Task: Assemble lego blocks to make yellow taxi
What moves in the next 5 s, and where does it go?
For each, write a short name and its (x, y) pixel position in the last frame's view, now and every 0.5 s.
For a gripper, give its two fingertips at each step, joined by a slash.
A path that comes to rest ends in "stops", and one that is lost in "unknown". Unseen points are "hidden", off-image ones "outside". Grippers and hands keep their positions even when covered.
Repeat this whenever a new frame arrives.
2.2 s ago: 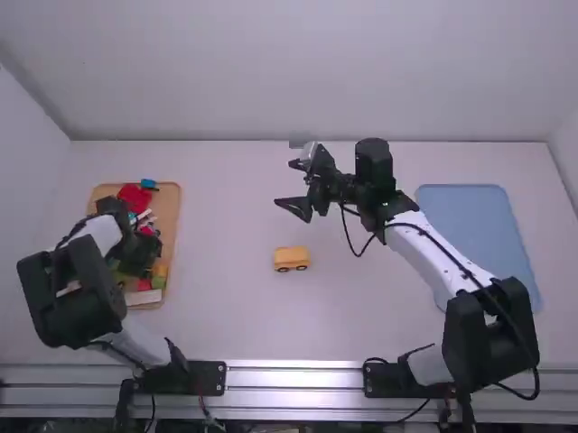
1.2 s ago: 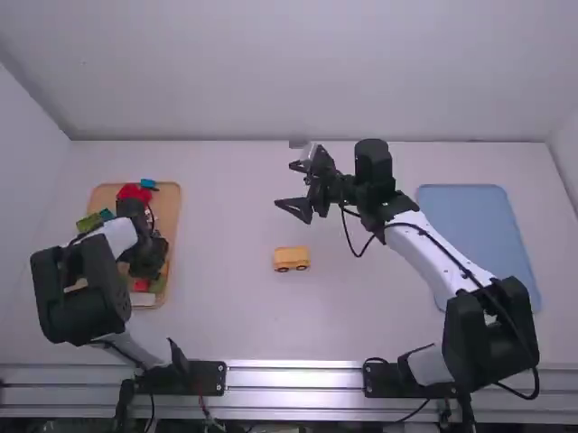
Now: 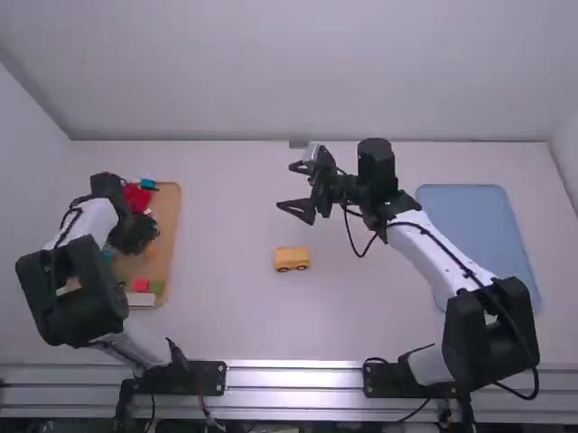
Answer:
yellow lego block: (147, 250) (182, 254) (216, 258) (250, 262) (247, 264) stops
robot's left gripper: (145, 247)/(151, 239) (200, 229)/(209, 231) (232, 244)/(235, 252) (248, 255)/(248, 265) (245, 254)/(245, 271) (248, 236)/(248, 271) (241, 234)/(244, 270) (244, 240)/(248, 276) (245, 237)/(250, 272) (248, 249)/(251, 282) (237, 247)/(242, 279)
robot's right gripper: (278, 204)/(289, 168) (289, 196)/(302, 162) (299, 192)/(312, 158) (298, 193)/(311, 158) (298, 193)/(311, 158) (298, 193)/(311, 159) (301, 184)/(319, 153) (309, 227)/(318, 192) (311, 251)/(312, 215) (307, 258)/(306, 221) (300, 266)/(296, 227)

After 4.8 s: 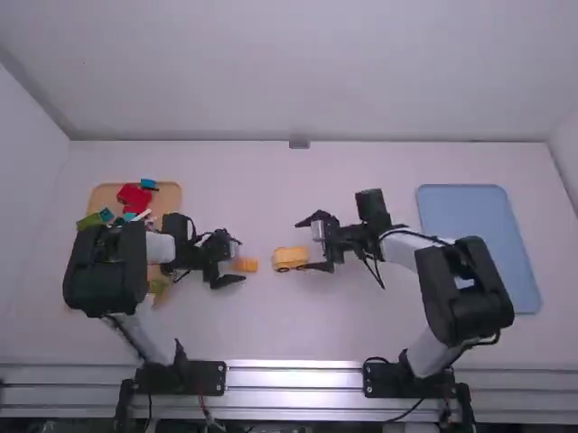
yellow lego block: (246, 264) (246, 264) (248, 262) (250, 256) (266, 251) (284, 249) (288, 248) (287, 250) (286, 252) (288, 253) (293, 253)
robot's left gripper: (241, 245)/(245, 277) (243, 248)/(246, 274) (247, 259)/(248, 271) (249, 253)/(249, 263) (266, 251)/(265, 262) (285, 244)/(285, 254) (289, 246)/(290, 255) (285, 241)/(288, 251) (284, 247)/(286, 257) (288, 249)/(289, 259) (290, 249)/(291, 259)
robot's right gripper: (300, 264)/(296, 226) (300, 264)/(298, 226) (300, 263)/(297, 225) (299, 268)/(299, 234) (297, 271)/(296, 237) (295, 272)/(295, 239) (294, 273)/(294, 239) (293, 271)/(291, 237) (289, 268)/(287, 250) stops

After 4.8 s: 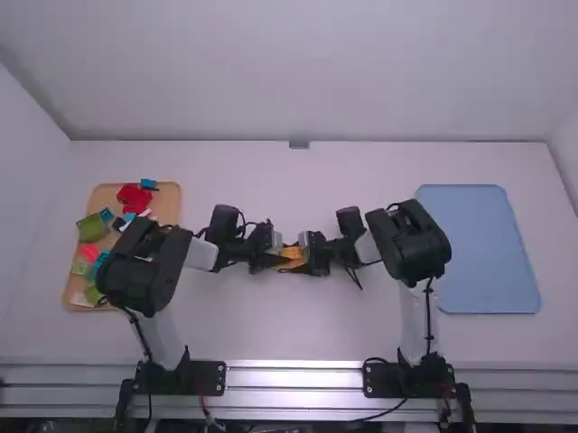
yellow lego car base: (292, 258) (297, 257) (297, 257) (295, 258) (297, 252) (337, 223) (436, 209) (459, 237) (447, 244) hidden hidden
yellow lego block: (290, 253) (298, 252) (298, 252) (294, 252) (295, 246) (338, 216) (431, 198) hidden (452, 242) hidden hidden
robot's left gripper: (290, 249)/(291, 259) (295, 249)/(296, 259) (295, 248)/(296, 258) (290, 241)/(292, 257) (268, 219)/(276, 251) (218, 219)/(241, 236) (199, 225)/(228, 226) (201, 234)/(230, 233) (226, 212)/(258, 221) (207, 201)/(239, 208) (183, 231)/(206, 232)
robot's right gripper: (289, 268)/(288, 250) (292, 266)/(291, 248) (292, 266)/(291, 247) (290, 266)/(289, 248) (289, 267)/(288, 249) (327, 225)/(334, 210) (441, 202)/(462, 199) (445, 227)/(478, 237) (411, 217)/(449, 218) (390, 211)/(426, 207) (401, 218)/(426, 219)

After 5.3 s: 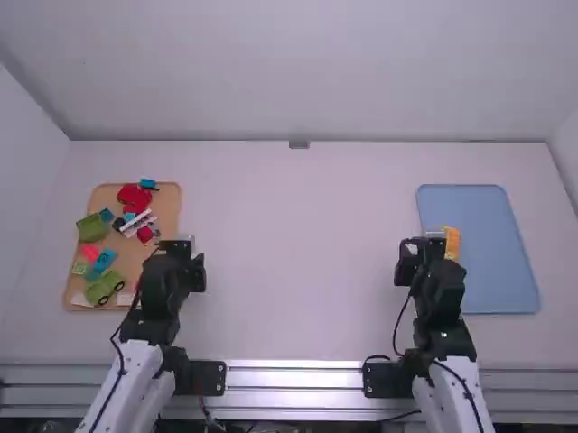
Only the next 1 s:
robot's left gripper: (188, 253)/(202, 254) (193, 262)/(196, 262) (189, 251)/(189, 251)
robot's right gripper: (402, 243)/(417, 243) (405, 257)/(408, 257) (413, 249)/(413, 249)

